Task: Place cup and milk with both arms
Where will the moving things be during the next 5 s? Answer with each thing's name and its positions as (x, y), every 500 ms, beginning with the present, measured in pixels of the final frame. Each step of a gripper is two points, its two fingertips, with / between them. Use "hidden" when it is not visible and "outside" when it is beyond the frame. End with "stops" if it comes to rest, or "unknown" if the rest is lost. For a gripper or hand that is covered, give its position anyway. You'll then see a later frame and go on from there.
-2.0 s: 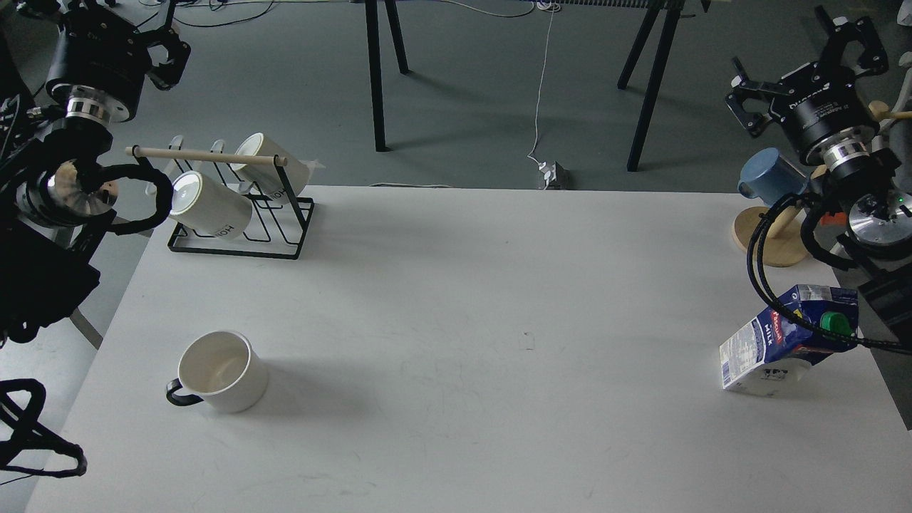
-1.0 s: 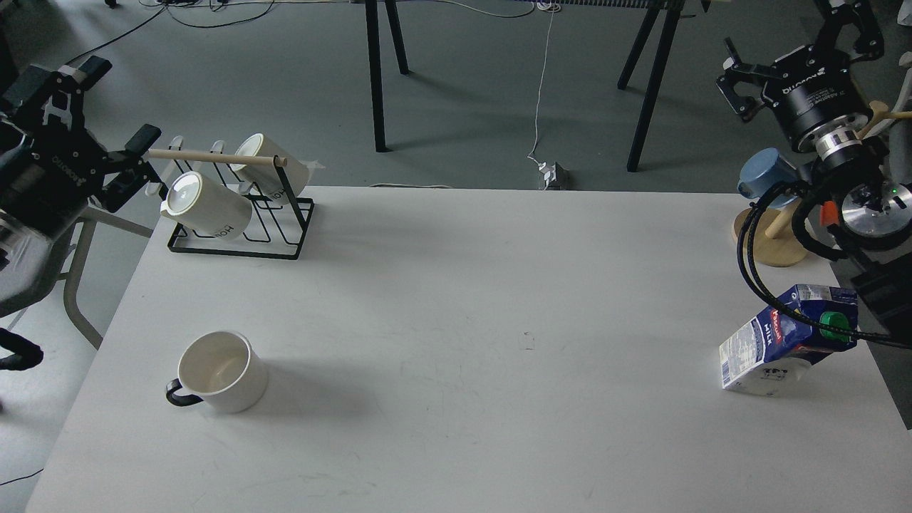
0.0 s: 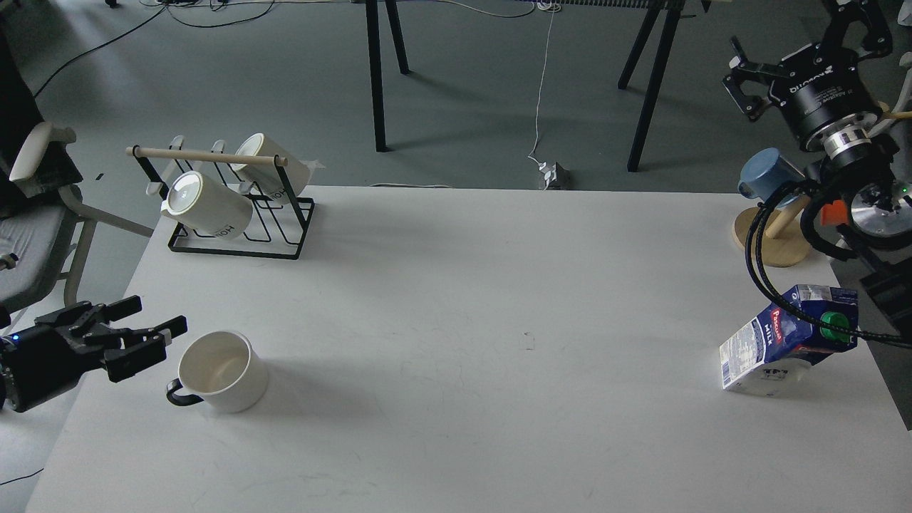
white mug with black handle: (221, 372) (226, 357) (230, 341) (361, 330) (506, 354) (510, 387) stops
robot's left gripper: (180, 327)/(140, 311) (209, 360)/(185, 343) (202, 341)/(199, 339) (304, 278)/(303, 276) (498, 322)/(496, 319) (501, 361)/(496, 355) (511, 371)/(483, 341) (488, 209)/(447, 188) outside outside outside
robot's right gripper: outside/(730, 40) outside/(736, 37) outside/(738, 37) outside/(751, 35) outside/(776, 28) outside/(782, 25) outside/(782, 24) outside outside/(816, 43) outside/(900, 148) outside

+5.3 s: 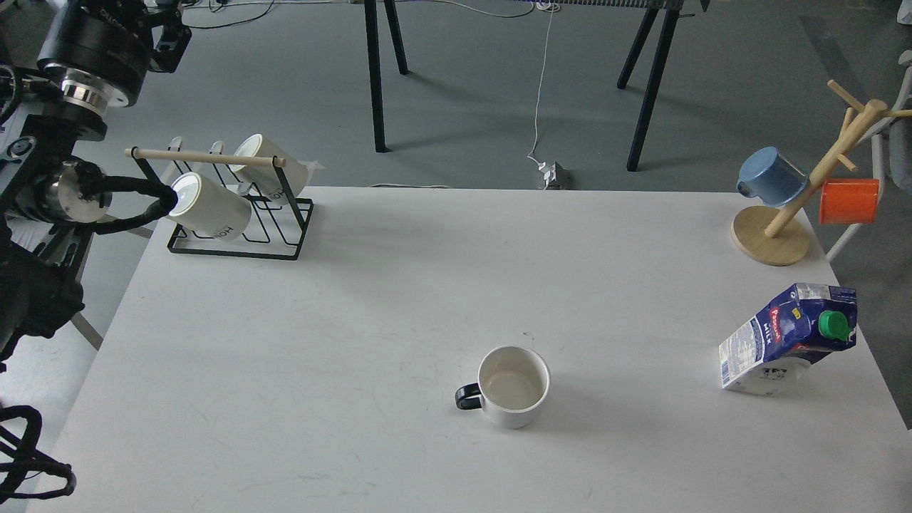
robot's left gripper: outside outside outside/(187, 8) outside/(160, 6) outside/(133, 19) outside/(127, 25) outside/(120, 23) outside/(120, 24) outside/(118, 24) outside/(112, 22) outside/(107, 22)
robot's right gripper: outside (870, 421)/(808, 455) (830, 391)/(766, 421) (827, 400)/(761, 426) (795, 395)/(730, 415) (799, 365)/(730, 383) (852, 377)/(776, 387) (854, 363)/(777, 372) (836, 357)/(761, 365) (833, 349)/(758, 357) (834, 337)/(760, 342)

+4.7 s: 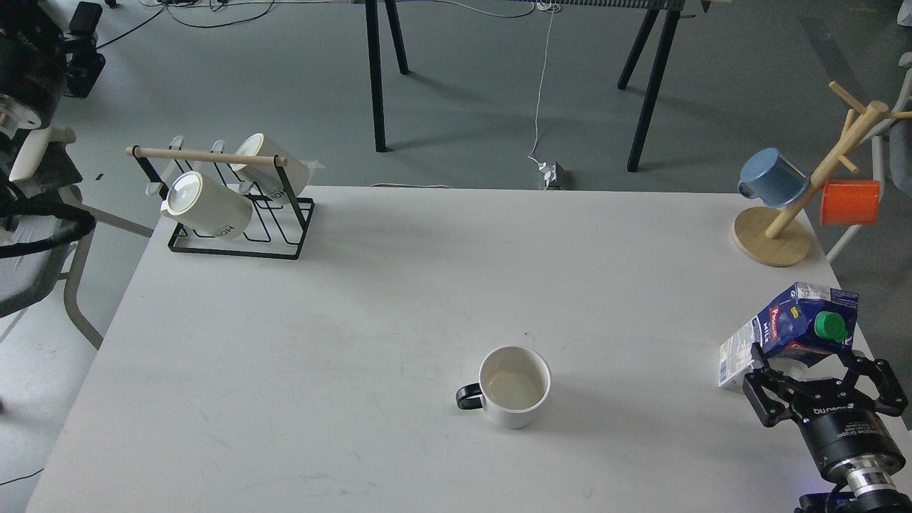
blue and white milk carton: (785, 336) (788, 339) (788, 341) (772, 329) (631, 337) (590, 339) stops
robot's left gripper: outside/(108, 22) outside/(108, 23) outside/(108, 24) outside/(108, 28) outside/(95, 29) outside/(87, 35) outside/(89, 41) outside/(94, 43) outside/(93, 42) outside/(83, 23) outside/(90, 12)
robot's right gripper: (827, 338)/(753, 345) (824, 338)/(753, 340) (816, 332)/(775, 332) (795, 322)/(759, 323) (638, 333)/(606, 340) (599, 336)/(565, 345) (609, 346)/(553, 360) (624, 364)/(562, 379) (654, 410)/(592, 428) (855, 334)/(778, 359) outside/(907, 54)

